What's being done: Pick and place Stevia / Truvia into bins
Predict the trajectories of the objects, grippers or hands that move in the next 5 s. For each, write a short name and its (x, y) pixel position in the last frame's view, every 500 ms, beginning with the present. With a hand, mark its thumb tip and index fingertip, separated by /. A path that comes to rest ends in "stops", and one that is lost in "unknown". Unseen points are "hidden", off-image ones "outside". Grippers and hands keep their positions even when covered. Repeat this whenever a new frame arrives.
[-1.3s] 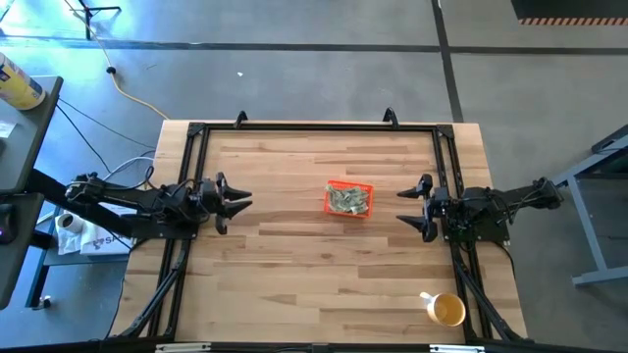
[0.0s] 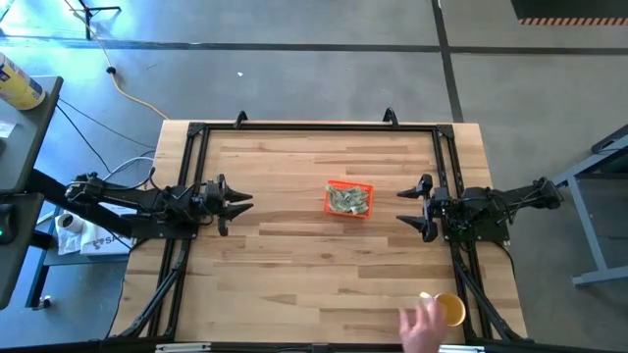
white mug with yellow interior: (444, 309) (444, 307) (370, 274) (346, 225) (372, 263) (398, 301) (403, 309) stops
human hand on the right: (402, 310)/(419, 302) (425, 309)/(448, 310) (353, 285)/(378, 283) (336, 234)/(355, 225) (355, 286)/(372, 279) (374, 338)/(388, 334) outside outside outside outside (2, 206)/(17, 213)

